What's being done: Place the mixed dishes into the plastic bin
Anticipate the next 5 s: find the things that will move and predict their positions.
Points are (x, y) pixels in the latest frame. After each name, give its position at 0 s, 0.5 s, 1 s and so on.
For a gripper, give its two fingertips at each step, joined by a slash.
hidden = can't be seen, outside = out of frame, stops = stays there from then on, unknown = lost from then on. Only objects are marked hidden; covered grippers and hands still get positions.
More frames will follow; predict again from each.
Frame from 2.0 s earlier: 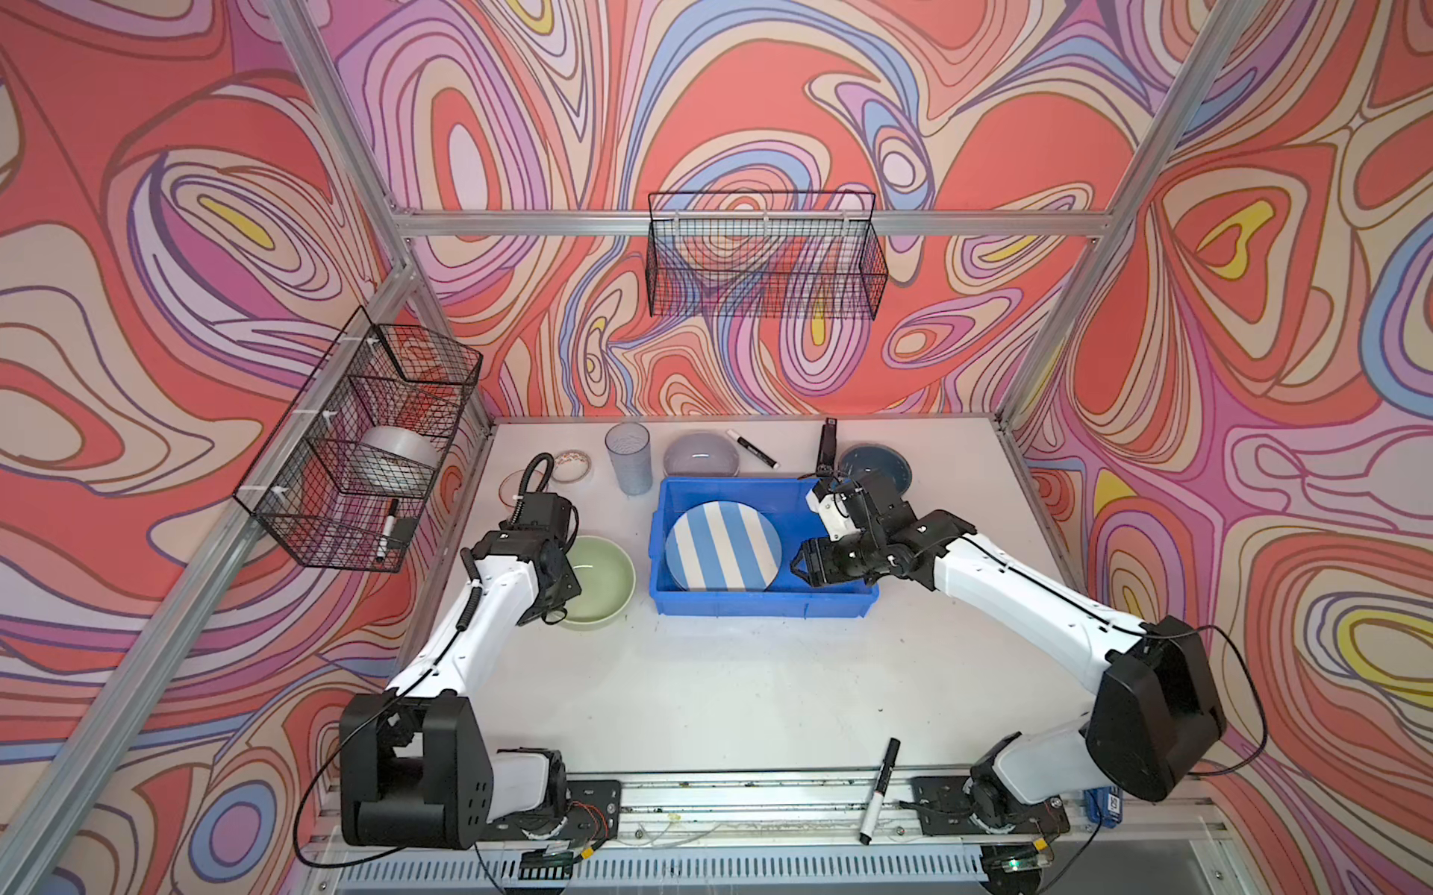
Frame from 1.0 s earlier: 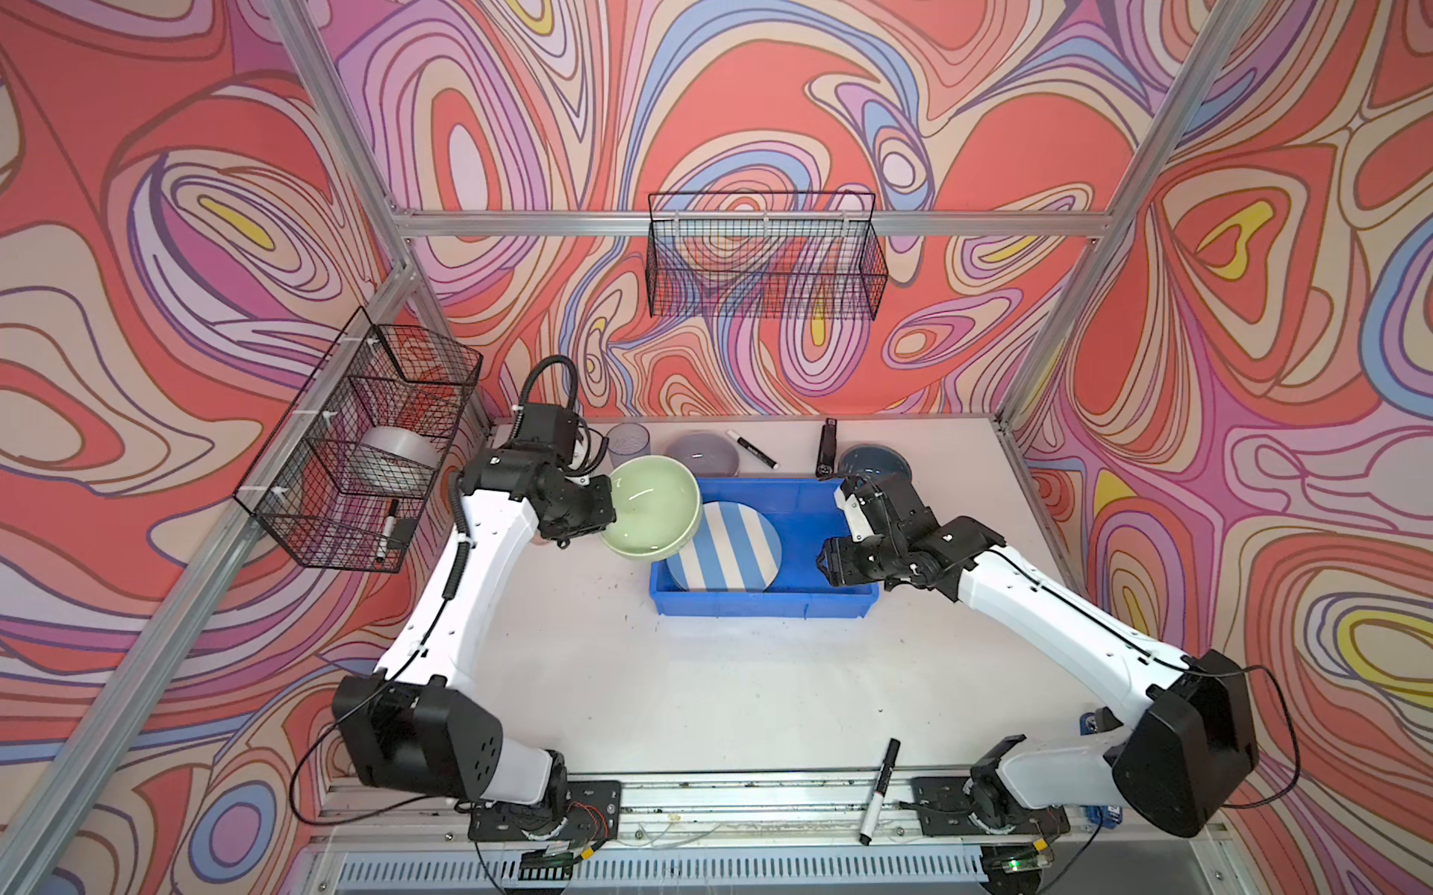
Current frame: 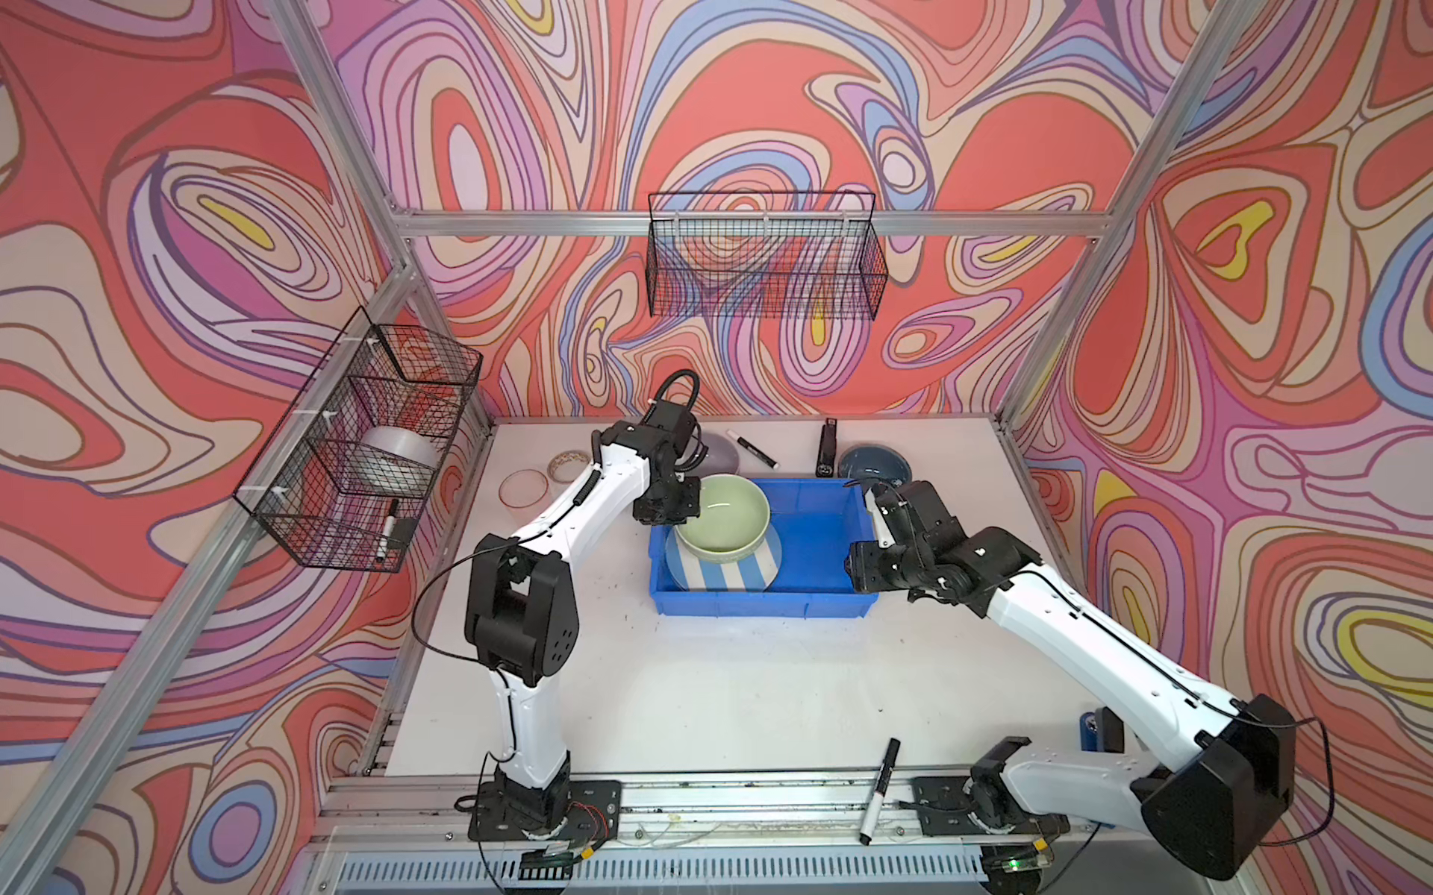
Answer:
light green bowl: (721, 517) (721, 526) (721, 527) (723, 530) (723, 530) (723, 530) (723, 530) (722, 533) (714, 557) (706, 585) (705, 588)
blue plastic bin: (764, 546) (764, 546) (764, 546) (764, 546) (764, 546) (764, 546) (764, 546) (762, 549) (758, 569) (753, 594) (750, 599)
blue and white striped plate: (723, 548) (723, 548) (723, 548) (723, 548) (723, 548) (723, 548) (723, 548) (722, 552) (714, 575) (708, 601) (708, 604)
robot's left gripper: (682, 516)/(686, 516) (680, 527)/(684, 527) (682, 528)/(686, 528) (683, 526)/(693, 526) (663, 517)/(687, 515) (636, 574)/(660, 572) (648, 571)/(665, 570) (656, 580)/(663, 579) (647, 611)/(654, 610) (640, 649)/(646, 648) (622, 656)/(644, 648)
robot's right gripper: (847, 565)/(882, 563) (843, 564)/(878, 562) (842, 563)/(876, 561) (841, 562)/(876, 560) (842, 558)/(876, 557) (854, 567)/(888, 570) (852, 571)/(876, 574) (860, 577)/(866, 577) (854, 598)/(861, 598) (856, 629)/(863, 629) (856, 596)/(885, 598)

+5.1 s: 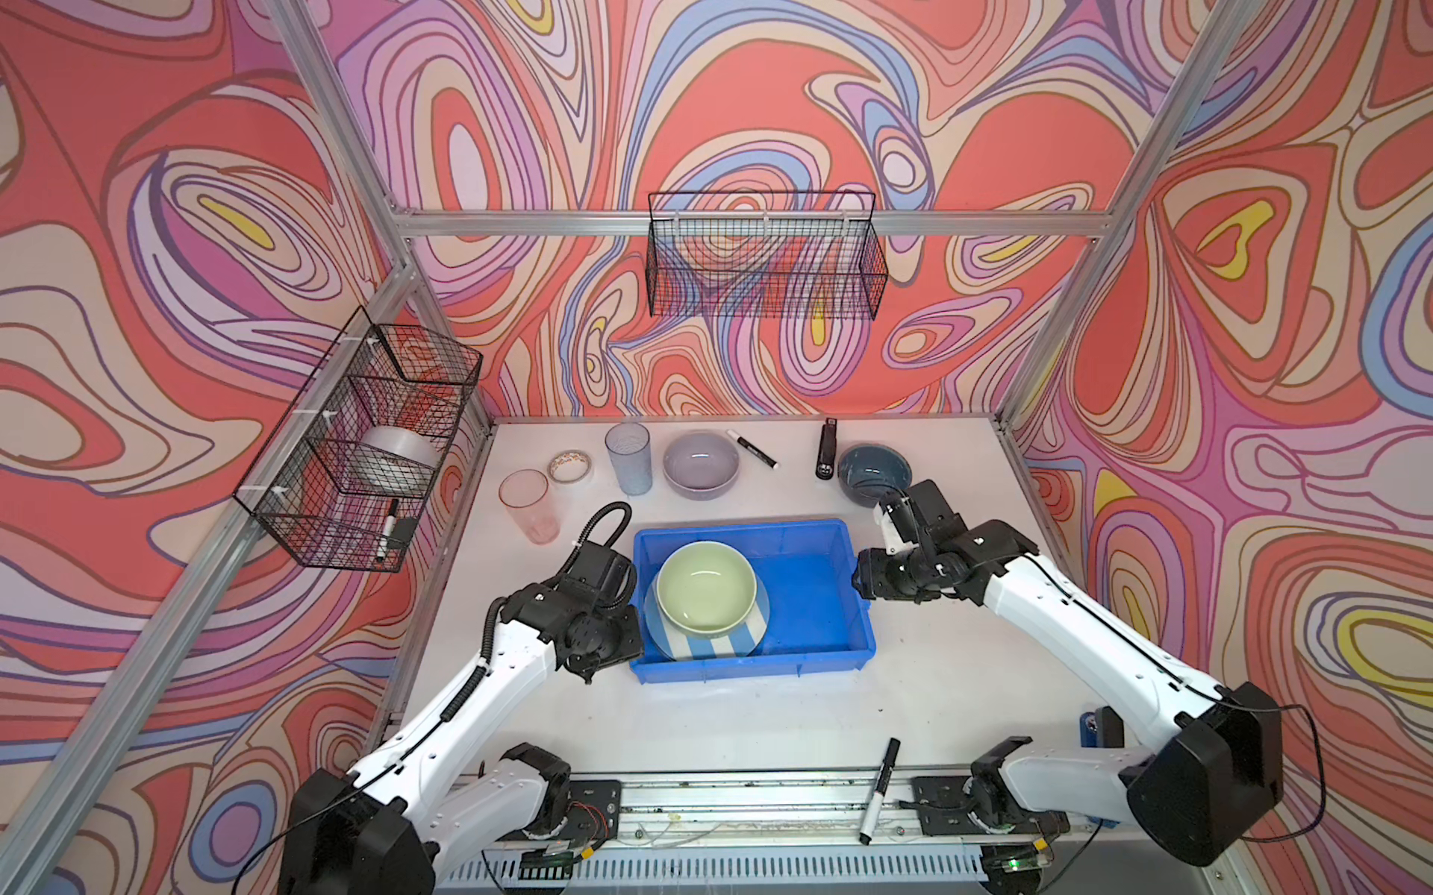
lavender bowl: (701, 463) (701, 463) (701, 463) (701, 463) (706, 468) (714, 475) (721, 458) (718, 489) (710, 536) (710, 560) (704, 571)
robot's left gripper: (619, 650)/(643, 642) (595, 595)/(623, 584) (585, 579)/(614, 569) (583, 575)/(611, 564) (582, 575)/(610, 564) (585, 575)/(613, 563) stops
robot's right gripper: (854, 582)/(886, 583) (787, 492)/(816, 491) (741, 462)/(763, 461) (729, 466)/(748, 466) (734, 469)/(740, 470) (745, 482)/(748, 482) (753, 451)/(756, 451) (749, 471)/(753, 469) (741, 512)/(744, 510) (742, 537)/(745, 535) (735, 547)/(739, 545)

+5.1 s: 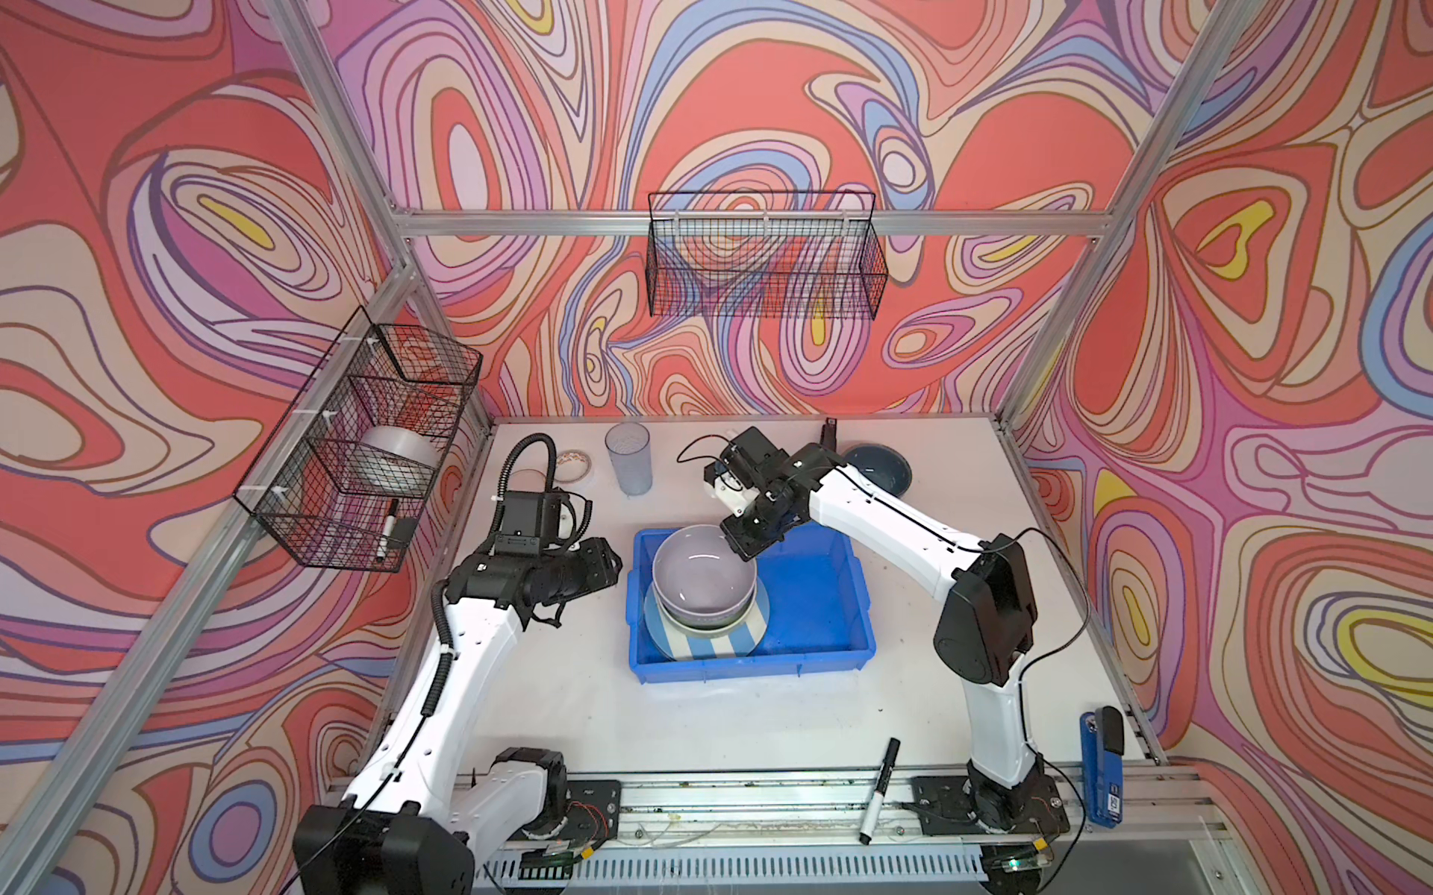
robot's right gripper: (735, 548)/(738, 546) (737, 555)/(740, 552) (731, 536)/(740, 531) (739, 549)/(748, 544) (743, 556)/(747, 553) (750, 533)/(772, 523) (894, 471)/(927, 476) (902, 486)/(930, 494) (900, 487)/(914, 491) stops

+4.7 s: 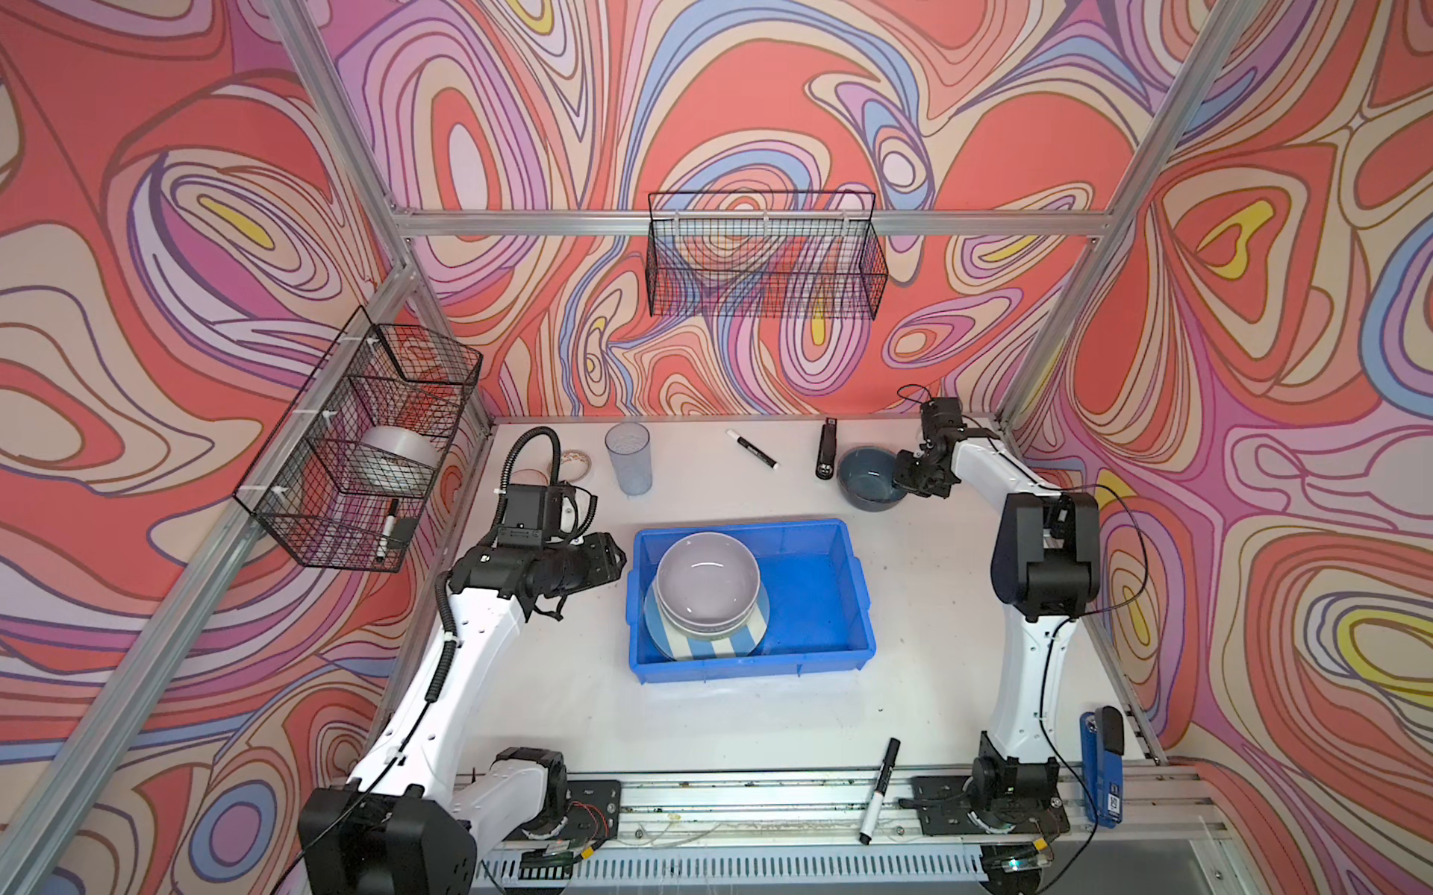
dark blue bowl: (873, 477) (871, 465) (864, 457) (788, 496) (733, 536) (711, 565) (705, 577) stops
robot's left gripper: (598, 565)/(625, 556) (598, 565)/(625, 556) (596, 564)/(624, 555) (587, 562)/(623, 551) (579, 564)/(622, 551) (574, 564)/(619, 551) (574, 564)/(619, 551) (574, 564)/(619, 551) (574, 564)/(619, 551) (573, 564)/(618, 551) (533, 549)/(580, 531)
robot's right gripper: (902, 486)/(906, 487) (913, 487)/(917, 488) (897, 460)/(901, 461) (817, 477)/(821, 477) (759, 520)/(763, 518) (736, 547)/(739, 545) (733, 553)/(736, 551) (734, 554)/(737, 552) (729, 549)/(736, 544) (723, 547)/(735, 539) (738, 547)/(764, 531)

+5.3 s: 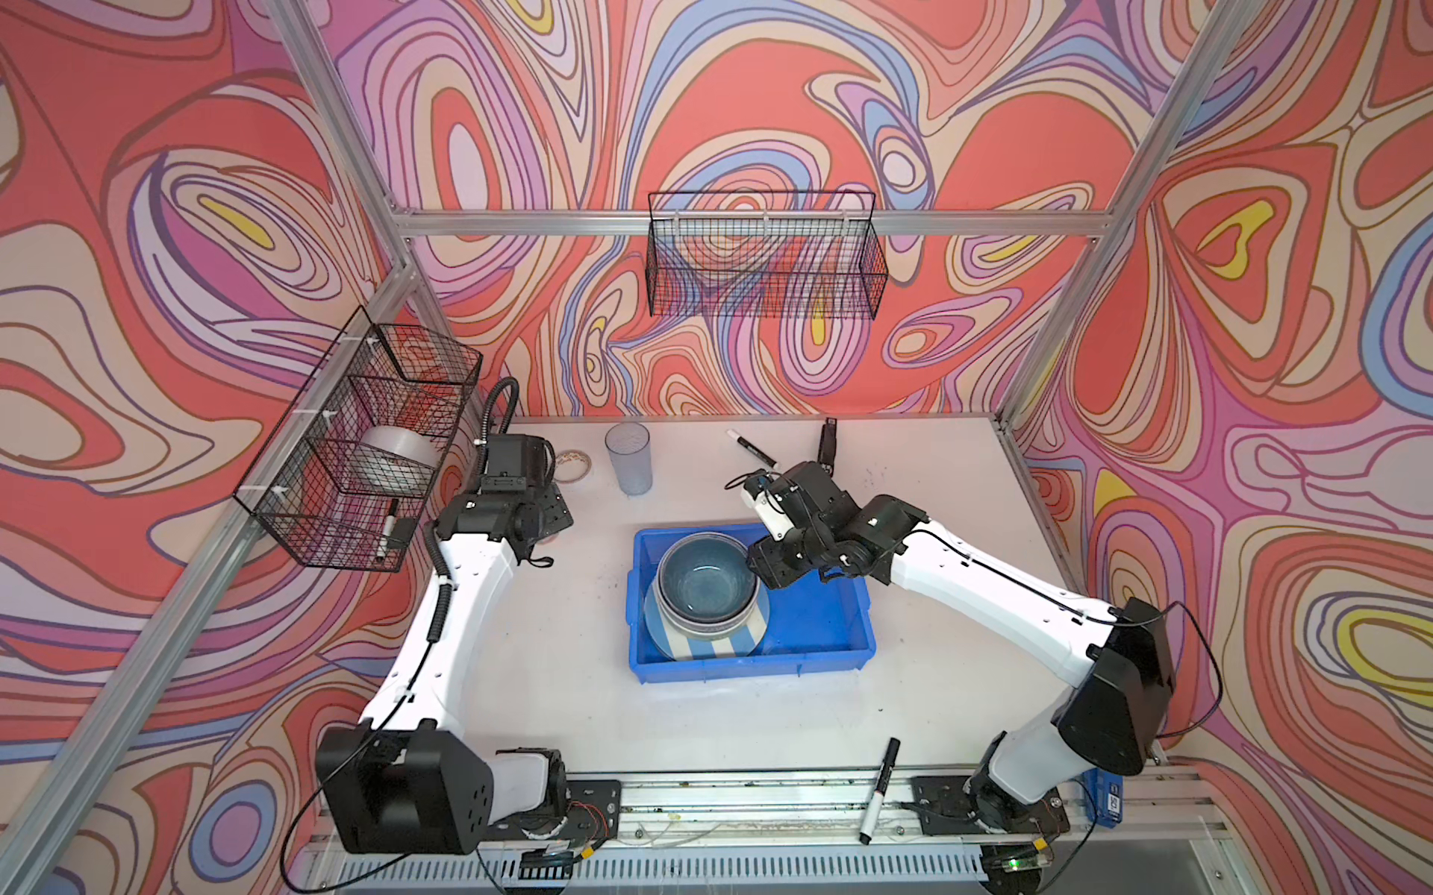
translucent pink cup: (531, 506) (531, 506) (532, 507) (535, 510) (541, 506) (548, 497) (560, 490) (590, 490) (643, 494) hidden (746, 497)
robot's left gripper: (509, 527)/(551, 507) (494, 516)/(526, 498) (499, 508)/(529, 491) (506, 508)/(531, 494) (518, 504)/(528, 499) (526, 502)/(528, 501) (533, 493)/(535, 492) (566, 492)/(568, 491) (622, 488)/(624, 488) (679, 496)/(681, 496) (698, 487)/(701, 487)
robot's right gripper: (749, 564)/(775, 548) (762, 578)/(789, 561) (763, 584)/(789, 568) (764, 584)/(790, 568) (771, 580)/(797, 564) (773, 577)/(800, 561) (778, 572)/(805, 556) (765, 546)/(792, 531) (739, 515)/(763, 503) (730, 506)/(755, 495) (732, 503)/(754, 496)

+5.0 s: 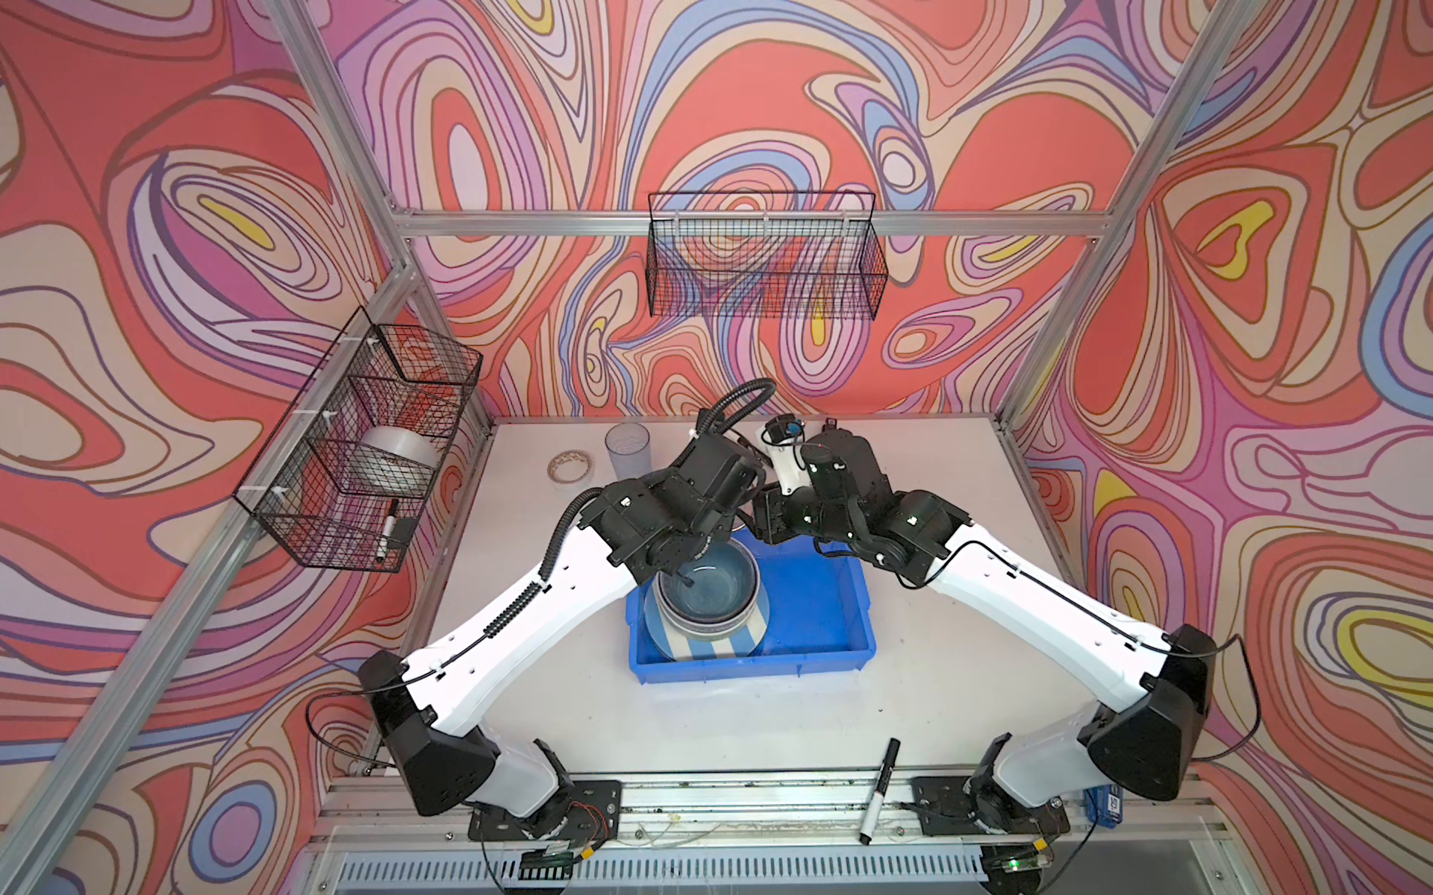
translucent pink cup: (746, 497) (752, 497) (755, 497) (758, 500) (775, 505) (803, 512) (812, 532) (817, 544) stops
robot's left gripper: (698, 487)/(701, 487) (703, 487)/(705, 488) (712, 488)/(719, 489) (730, 485)/(743, 487) (713, 502)/(743, 506) (690, 510)/(727, 514) (665, 520)/(704, 522) (652, 528)/(690, 530) (646, 531)/(685, 532) (643, 533)/(681, 533) (634, 528)/(670, 525)
robot's right gripper: (732, 503)/(754, 496) (744, 491)/(754, 488) (753, 492)/(760, 491) (764, 499)/(767, 499) (791, 499)/(793, 498) (840, 496)/(842, 496) (836, 522)/(838, 521) (842, 532)/(844, 531) (844, 532)/(846, 531) (844, 528)/(852, 525) (837, 520)/(860, 514)

